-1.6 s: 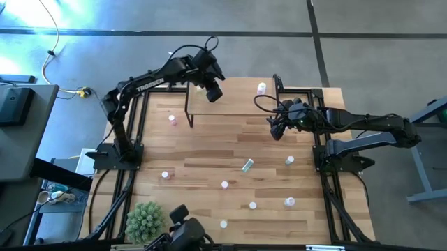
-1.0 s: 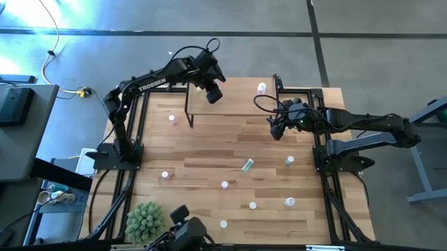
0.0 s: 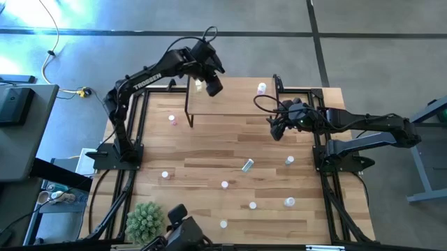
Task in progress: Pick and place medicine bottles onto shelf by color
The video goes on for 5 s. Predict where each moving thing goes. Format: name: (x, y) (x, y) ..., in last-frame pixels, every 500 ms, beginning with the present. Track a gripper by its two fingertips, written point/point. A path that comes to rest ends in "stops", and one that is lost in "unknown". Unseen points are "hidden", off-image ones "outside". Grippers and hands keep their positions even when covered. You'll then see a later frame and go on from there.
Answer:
pink medicine bottle: (225, 185) (225, 185) (225, 185) (225, 185) (225, 185) (225, 185) (225, 185) (225, 185) (226, 184) (231, 159) (242, 103)
robot's left gripper: (215, 76)/(218, 82) (221, 100)/(222, 107) (224, 121)/(225, 129) (224, 137)/(224, 144) (219, 134)/(220, 141) (220, 136)/(222, 143) (221, 136)/(222, 143) (220, 136)/(222, 143) (220, 135)/(221, 142) (217, 127)/(218, 134) (216, 122)/(217, 129)
robot's right gripper: (267, 119)/(273, 111) (264, 130)/(269, 121) (262, 139)/(265, 130) (244, 163)/(244, 152) (230, 187)/(227, 176) (224, 192)/(221, 181) (224, 192)/(222, 182) (223, 191)/(221, 183) (223, 188)/(222, 183) (225, 160)/(225, 154) (239, 99)/(242, 93)

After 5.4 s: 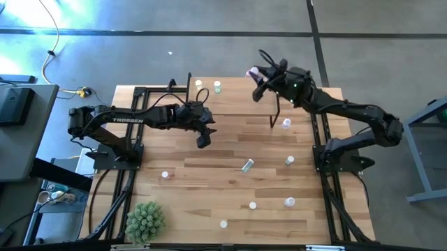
pink medicine bottle: (252, 73) (244, 72) (239, 84) (240, 86) stops
robot's left gripper: (215, 123)/(216, 130) (209, 127)/(211, 134) (208, 127)/(210, 134) (208, 127)/(210, 134) (208, 127)/(210, 134) (208, 127)/(210, 134) (203, 123)/(205, 130) (198, 131)/(200, 138) (201, 138)/(203, 145) stops
robot's right gripper: (250, 72)/(254, 68) (237, 74)/(241, 70) (236, 85)/(239, 82) (237, 88)/(240, 85) (238, 88)/(241, 84) (237, 87)/(243, 81) (247, 88)/(252, 81) (252, 110)/(256, 102) (262, 131)/(267, 123) (274, 148)/(280, 141) (281, 164)/(287, 158)

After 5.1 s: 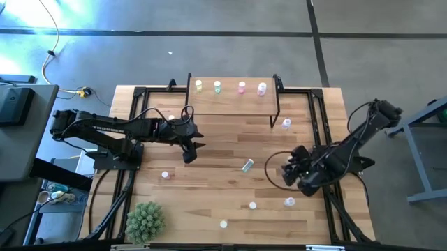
green medicine bottle: (289, 160) (289, 160) (289, 160) (289, 160) (289, 160) (289, 160) (289, 160) (289, 160) (289, 161) (285, 164) (274, 165)
robot's right gripper: (282, 166)/(288, 161) (287, 175)/(294, 170) (290, 173)/(298, 169) (294, 169)/(302, 165) (290, 168)/(296, 165) (286, 166)/(296, 160) (285, 163)/(295, 158) (286, 162)/(292, 159) (287, 161)/(290, 159) (284, 165)/(287, 163) (270, 164)/(273, 162)

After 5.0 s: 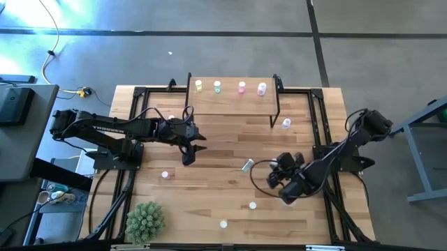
green medicine bottle: (274, 165) (254, 160) (240, 153) (237, 149) (234, 145) (233, 144) (233, 144) (230, 140) (219, 131) (208, 122) (202, 114)
robot's left gripper: (206, 140)/(207, 148) (216, 148)/(214, 156) (226, 148)/(225, 156) (231, 146)/(230, 155) (232, 144)/(232, 152) (232, 146)/(232, 150) (232, 146)/(232, 150) (230, 142)/(230, 146) (222, 130)/(222, 135) (211, 126)/(211, 131) (205, 116)/(206, 120)
robot's right gripper: (270, 164)/(273, 162) (252, 160)/(254, 157) (237, 157)/(238, 153) (231, 148)/(232, 144) (229, 148)/(230, 144) (229, 147)/(230, 143) (229, 148)/(230, 143) (232, 149)/(234, 139) (234, 146)/(236, 136) (231, 131)/(233, 121) (228, 103)/(231, 93)

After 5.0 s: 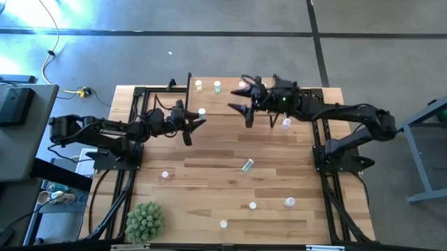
green medicine bottle: (202, 114) (201, 112) (203, 115) (203, 117) (203, 118) (203, 117) (203, 116) (203, 116) (203, 116) (209, 104) (212, 98)
robot's left gripper: (205, 116)/(206, 120) (204, 114)/(205, 118) (205, 117)/(206, 122) (205, 117)/(206, 122) (206, 120)/(207, 124) (206, 118)/(207, 123) (206, 118)/(206, 122) (206, 118)/(206, 122) (206, 117)/(207, 124) (205, 114)/(207, 125) (200, 107)/(203, 117)
robot's right gripper: (228, 103)/(231, 93) (219, 93)/(222, 83) (206, 110)/(206, 100) (204, 118)/(203, 108) (203, 121)/(201, 110) (201, 120)/(200, 111) (202, 119)/(201, 113) (202, 119)/(202, 114) (202, 119)/(202, 115) (206, 111)/(206, 106) (220, 85)/(221, 80)

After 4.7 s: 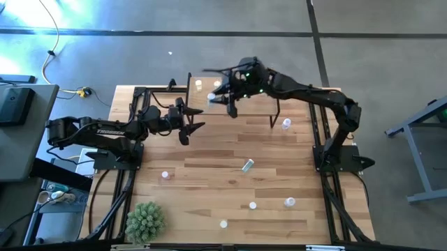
robot's left gripper: (204, 112)/(205, 122) (200, 106)/(202, 117) (200, 107)/(202, 118) (200, 108)/(203, 118) (200, 108)/(203, 118) (200, 108)/(203, 118) (200, 108)/(203, 118) (200, 111)/(203, 121) (196, 123)/(198, 134) (186, 141)/(185, 152) (174, 161)/(172, 173)
robot's right gripper: (211, 101)/(211, 96) (223, 86)/(223, 81) (217, 97)/(218, 93) (214, 99)/(216, 95) (215, 98)/(217, 94) (215, 99)/(217, 94) (215, 98)/(217, 92) (216, 101)/(219, 94) (221, 115)/(222, 107) (220, 122)/(221, 114) (220, 124)/(221, 115)

